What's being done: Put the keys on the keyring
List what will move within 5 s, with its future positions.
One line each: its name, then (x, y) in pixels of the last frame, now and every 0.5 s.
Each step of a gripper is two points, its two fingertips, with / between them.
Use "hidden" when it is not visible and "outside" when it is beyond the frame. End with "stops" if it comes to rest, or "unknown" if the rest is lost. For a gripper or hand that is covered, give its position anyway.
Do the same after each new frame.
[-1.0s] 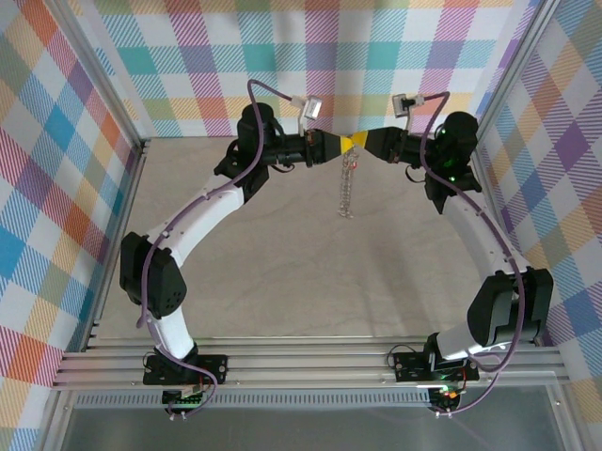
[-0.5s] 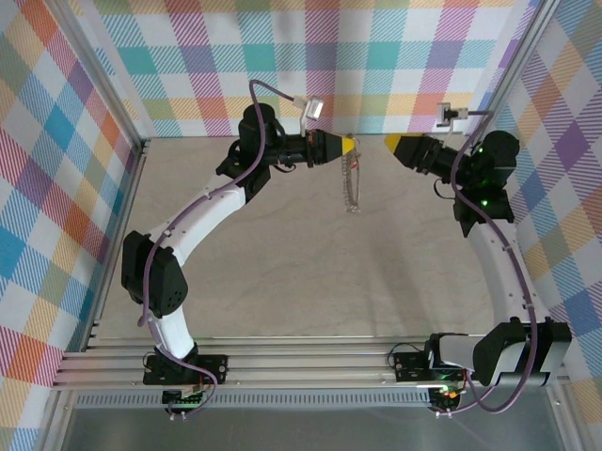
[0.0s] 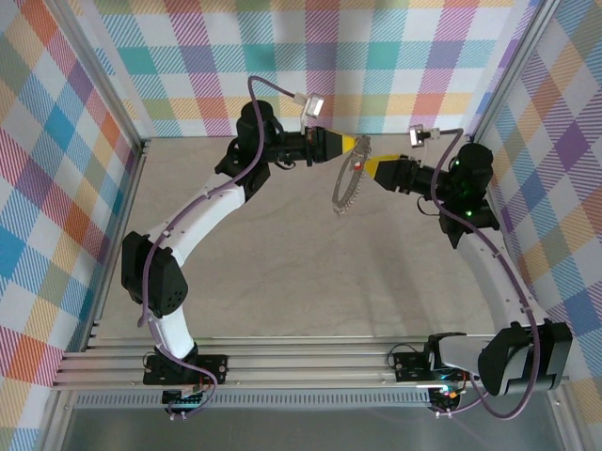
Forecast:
key with red tag: (358, 162) (358, 160) (357, 158) (354, 160) (352, 163) (361, 159) (363, 154) (365, 151) stops
robot's right gripper: (367, 164)/(372, 161) (357, 169)/(362, 164) (355, 163)/(361, 159) (349, 162)/(353, 159) (351, 162)/(351, 162) (359, 160)/(359, 160) (362, 156)/(362, 156) (364, 152)/(365, 152) (363, 154)/(363, 154) (361, 155)/(361, 155) (364, 150)/(364, 150)

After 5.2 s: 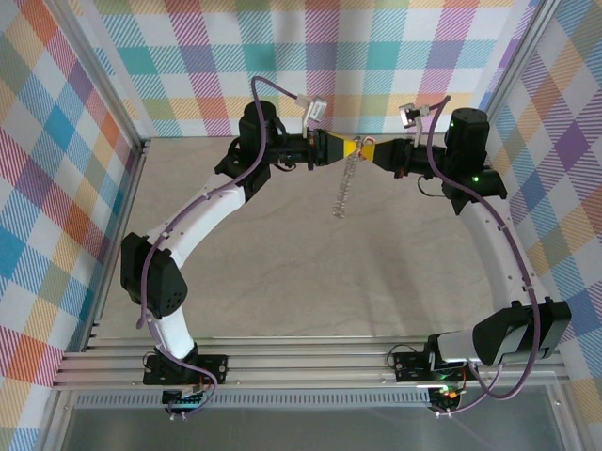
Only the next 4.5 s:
large metal keyring holder: (348, 179) (351, 181) (345, 182) (340, 176) (340, 194) (343, 214) (342, 219) stops
key with red tag: (365, 148) (364, 149) (359, 152) (352, 156) (356, 198) (362, 233) (361, 252) stops
robot's left gripper: (356, 146)/(356, 146) (355, 145)/(357, 148) (338, 140)/(346, 146) (308, 138)/(319, 140) (305, 138)/(317, 139) (300, 152)/(312, 152) (296, 162)/(309, 162) (236, 172)/(267, 172) (181, 226)/(215, 221) (191, 229)/(222, 227)
robot's right gripper: (363, 151)/(363, 150) (365, 149)/(365, 149) (362, 154)/(362, 154) (351, 151)/(352, 151) (356, 199)/(356, 199) (362, 228)/(363, 228) (356, 245)/(371, 254) (389, 187)/(417, 199) (421, 212)/(453, 223) (404, 220)/(435, 224)

